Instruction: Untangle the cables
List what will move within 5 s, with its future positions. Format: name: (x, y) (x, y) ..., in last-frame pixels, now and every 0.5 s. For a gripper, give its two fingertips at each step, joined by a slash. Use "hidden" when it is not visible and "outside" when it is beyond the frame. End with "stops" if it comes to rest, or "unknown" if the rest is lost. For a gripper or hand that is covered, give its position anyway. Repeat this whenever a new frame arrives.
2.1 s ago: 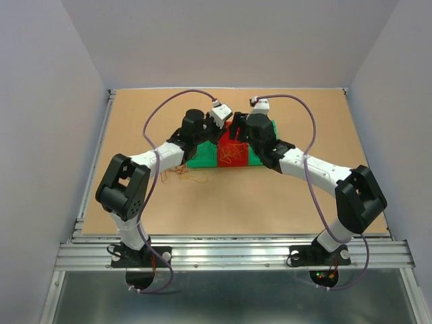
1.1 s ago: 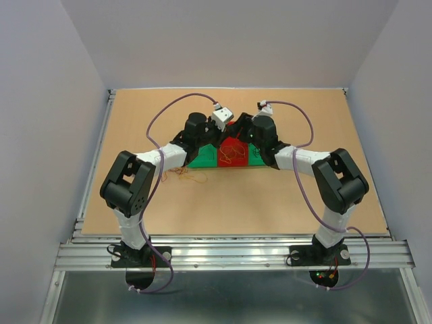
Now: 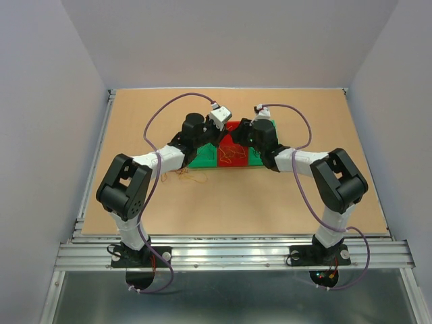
thin yellow cable: (232, 148) (232, 148) (232, 148) (230, 146) (228, 145) (226, 144) (224, 143) (225, 142) (226, 143) stops
robot's left gripper: (229, 131)/(229, 131) (230, 132)/(230, 132) (224, 127)/(232, 135) (217, 122)/(223, 126) (217, 130)/(218, 131) (201, 115)/(202, 116) (193, 111)/(194, 111) (193, 110)/(194, 110) (193, 110)/(194, 110) (193, 110)/(194, 110) (184, 107)/(192, 111)
robot's right gripper: (231, 132)/(239, 132) (230, 132)/(237, 131) (234, 131)/(234, 131) (237, 132)/(237, 132) (234, 133)/(234, 133) (232, 131)/(232, 131) (230, 130)/(230, 130) (225, 141)/(225, 141) (225, 134)/(231, 134) (222, 131)/(233, 130) (217, 137)/(229, 135)

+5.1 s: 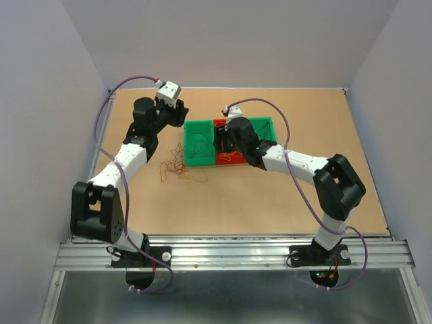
thin yellow cable: (187, 173) (187, 173) (187, 173) (187, 173) (187, 173) (191, 176) (197, 182) (198, 185) (201, 183) (212, 174) (224, 164)
thin reddish-brown cable: (173, 164) (173, 164) (173, 164) (173, 164) (173, 164) (179, 170) (188, 181) (189, 186) (192, 187) (201, 183) (224, 186)
robot's left gripper: (178, 104)/(188, 109) (154, 117)/(168, 122) (160, 119)/(173, 125) (161, 120)/(174, 126) (162, 120)/(175, 126) (173, 126)/(184, 135) (191, 142)/(194, 161) (204, 158)/(201, 181) (196, 154)/(197, 178) (200, 145)/(206, 168) (206, 152)/(209, 176)
robot's right gripper: (212, 144)/(225, 140) (193, 187)/(203, 171) (189, 186)/(197, 167) (190, 178)/(195, 164) (189, 181)/(191, 175) (190, 186)/(190, 186) (201, 179)/(201, 179) (204, 172)/(204, 172) (210, 169)/(210, 169) (217, 162)/(217, 162) (232, 155)/(232, 155)

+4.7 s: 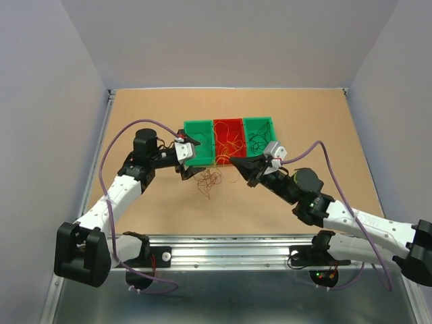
thin yellow cable: (220, 167) (227, 161) (220, 159) (211, 135) (232, 98) (274, 111) (243, 136) (212, 166) (196, 184) (202, 168) (207, 152)
thin reddish-brown cable: (209, 180) (237, 192) (231, 193) (209, 173) (212, 167) (197, 147) (193, 142) (199, 149) (197, 150) (190, 146) (184, 143)
robot's left gripper: (201, 144)/(206, 168) (209, 152)/(211, 176) (219, 156)/(220, 179) (223, 155)/(225, 176) (223, 161)/(224, 170) (203, 151)/(203, 151) (195, 143)/(195, 143) (207, 156)/(207, 156) (202, 150)/(202, 150) (188, 138)/(188, 138) (185, 142)/(185, 142)
robot's right gripper: (229, 157)/(229, 157) (226, 157)/(226, 157) (215, 149)/(215, 149) (214, 114)/(214, 114) (242, 49)/(242, 49) (321, 63)/(321, 63) (293, 135)/(293, 135) (230, 183)/(246, 172) (214, 190)/(229, 175) (216, 188)/(230, 179) (230, 171)/(230, 171)

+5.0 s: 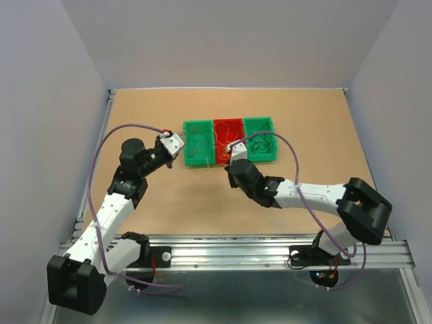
thin yellow cable: (207, 153) (216, 139) (229, 128) (231, 130) (234, 135) (236, 140) (240, 155) (240, 155) (238, 155) stops
thin reddish-brown cable: (184, 143) (170, 136) (164, 133) (164, 133) (169, 148) (189, 183) stops
robot's left gripper: (185, 142)/(185, 142) (167, 135)/(167, 135) (164, 132)/(164, 132) (163, 132)/(163, 132) (168, 150)/(168, 150) (177, 166)/(186, 181) (181, 135)/(193, 153) (216, 124)/(227, 136) (225, 134)/(225, 134) stops
robot's right gripper: (230, 171)/(230, 171) (238, 150)/(238, 150) (238, 120)/(238, 120) (236, 119)/(236, 119) (241, 130)/(241, 130) (246, 133)/(246, 133) (245, 149)/(245, 149) (243, 148)/(243, 148) (236, 145)/(236, 145) (227, 147)/(243, 145) (232, 174)/(252, 167)

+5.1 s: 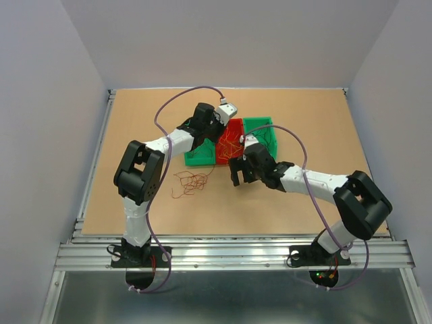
thin yellow cable: (236, 157) (236, 155) (229, 146) (232, 142) stops
robot's left gripper: (223, 133)/(223, 133) (223, 133)/(223, 133) (223, 133)/(223, 133) (224, 134)/(224, 135) (214, 128)/(222, 134) (197, 112)/(207, 119) (195, 117)/(206, 127) (194, 141)/(203, 157) (197, 168)/(203, 187) (199, 179)/(199, 179) (203, 176)/(203, 176)
robot's right gripper: (232, 177)/(251, 170) (239, 177)/(239, 177) (229, 157)/(229, 157) (234, 141)/(234, 141) (231, 143)/(231, 143) (229, 143)/(232, 142) (226, 141)/(240, 140) (228, 147)/(245, 145) (237, 149)/(257, 146) (236, 155)/(254, 150) (210, 189)/(218, 173)

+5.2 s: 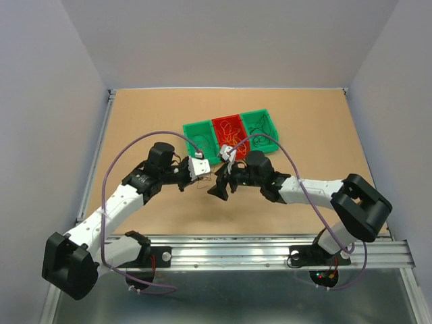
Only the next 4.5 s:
thin reddish-brown cable: (201, 177) (199, 175) (199, 175) (199, 168) (181, 139) (160, 113) (170, 114) (182, 130) (206, 159) (216, 176)
robot's left gripper: (203, 177)/(203, 177) (199, 174)/(199, 174) (199, 177)/(199, 177) (201, 173)/(201, 173) (180, 101)/(180, 101) (100, 80)/(100, 80) (133, 89)/(133, 89) (147, 96)/(147, 96) (205, 134)/(205, 134) (223, 153)/(223, 153)
robot's right gripper: (206, 192)/(213, 175) (202, 180)/(211, 164) (204, 171)/(216, 155) (202, 177)/(204, 174) (207, 171)/(207, 171) (237, 165)/(237, 165) (312, 158)/(312, 158) (270, 165)/(284, 162) (234, 187)/(246, 170) (230, 185)/(239, 166)

